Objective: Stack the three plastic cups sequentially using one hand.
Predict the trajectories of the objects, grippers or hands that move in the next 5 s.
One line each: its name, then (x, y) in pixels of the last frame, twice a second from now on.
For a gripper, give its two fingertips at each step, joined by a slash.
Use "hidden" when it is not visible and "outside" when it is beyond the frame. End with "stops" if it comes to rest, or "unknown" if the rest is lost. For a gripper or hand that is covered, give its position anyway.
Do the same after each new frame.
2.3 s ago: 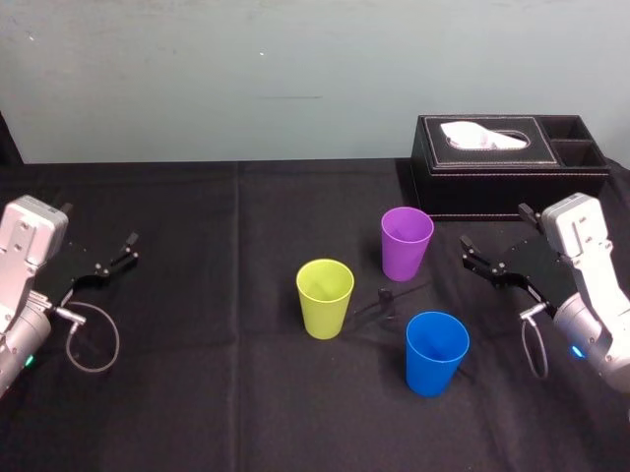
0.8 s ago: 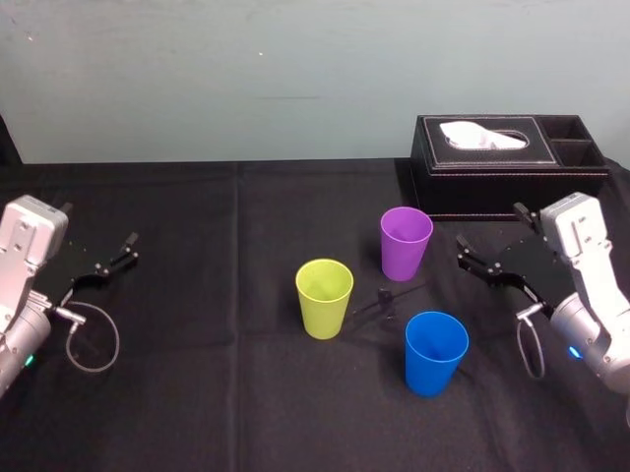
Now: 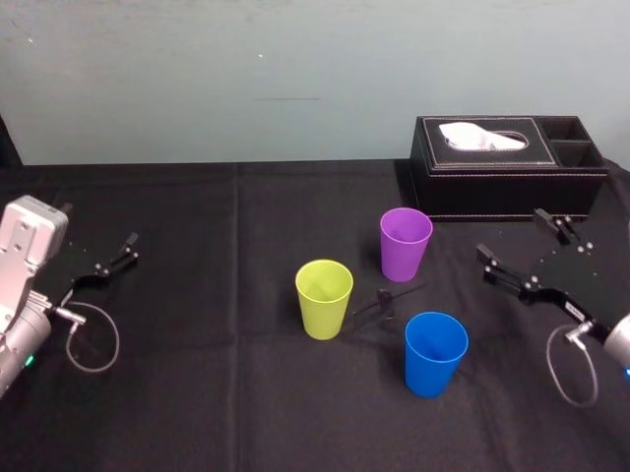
robot's right gripper: (478, 243)/(530, 211) (478, 280)/(526, 239) (475, 324)/(518, 274) (455, 373)/(493, 318) (445, 381)/(481, 330) (437, 379)/(473, 330) (427, 376)/(463, 328) (416, 372)/(451, 325) (407, 367)/(443, 322) (412, 362)/(440, 326) (413, 360)/(439, 327)

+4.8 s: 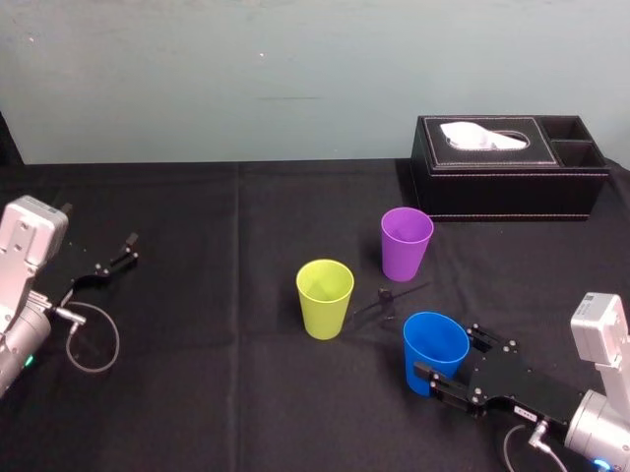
blue plastic cup: (434, 353) (434, 353) (434, 312) (434, 262) (396, 246) (352, 244) (335, 248) (331, 251) (326, 253) (323, 258) (322, 265)
robot's right gripper: (413, 360)/(439, 327) (414, 360)/(439, 327) (417, 334)/(445, 302) (417, 267)/(448, 236) (363, 244)/(394, 212) (324, 250)/(354, 217) (313, 253)/(343, 221) (309, 256)/(339, 224) (305, 257)/(334, 226) (303, 262)/(332, 232) (300, 270)/(329, 240)

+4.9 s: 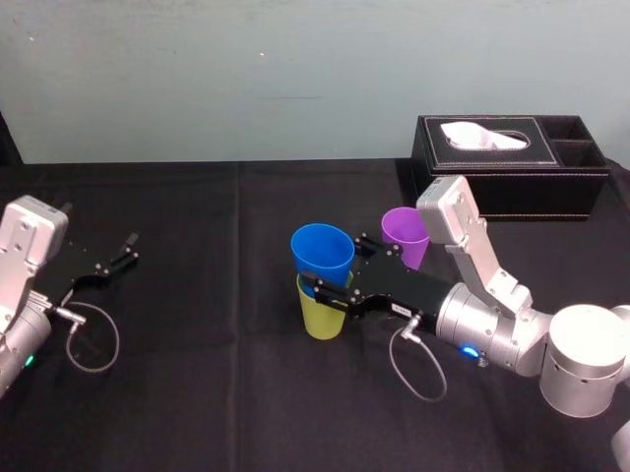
blue plastic cup: (322, 265) (322, 265) (323, 275) (323, 284) (324, 291) stops
robot's right gripper: (300, 269)/(329, 239) (300, 270)/(329, 239) (296, 276)/(336, 234) (304, 264)/(345, 222) (358, 237)/(404, 199) (406, 243)/(452, 210) (417, 258)/(461, 230) (407, 269)/(449, 242) (399, 270)/(441, 245) (398, 267)/(441, 242) (394, 261)/(436, 235)

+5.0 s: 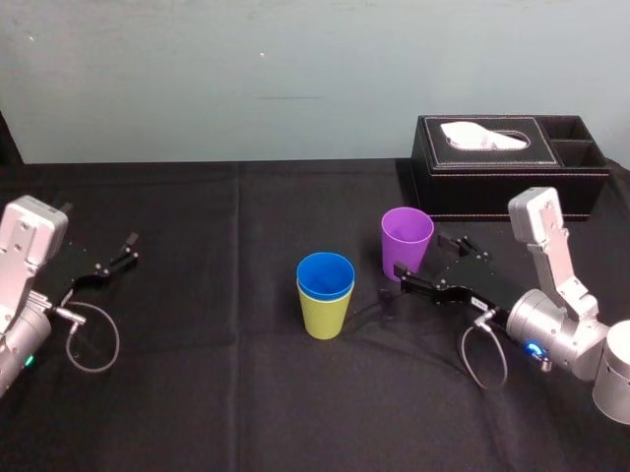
purple plastic cup: (406, 243) (406, 243) (406, 243) (406, 243) (406, 243) (406, 241) (409, 239) (416, 229) (409, 220) (380, 218) (351, 229)
robot's right gripper: (394, 261)/(436, 235) (388, 252)/(429, 226) (383, 250)/(424, 223) (380, 243)/(421, 216) (383, 240)/(418, 218) (386, 239)/(416, 219) (387, 237)/(418, 217) (396, 227)/(427, 205) (388, 215)/(420, 190) (355, 217)/(387, 187) (327, 232)/(357, 199)

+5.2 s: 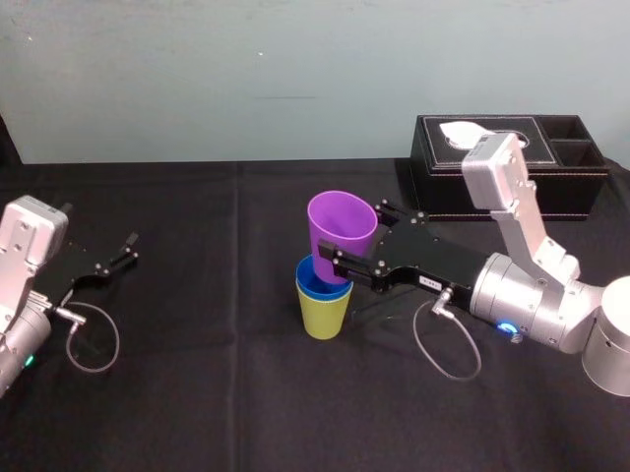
purple plastic cup: (340, 235) (328, 243) (328, 244) (329, 244) (329, 248) (328, 254) (328, 259) (325, 279) stops
robot's right gripper: (318, 239)/(348, 205) (306, 247)/(335, 213) (305, 247)/(334, 214) (308, 246)/(337, 214) (307, 251)/(336, 218) (306, 262)/(334, 229) (305, 263)/(335, 229) (302, 268)/(340, 223) (302, 268)/(341, 223) (335, 249)/(377, 207) (399, 241)/(443, 205)

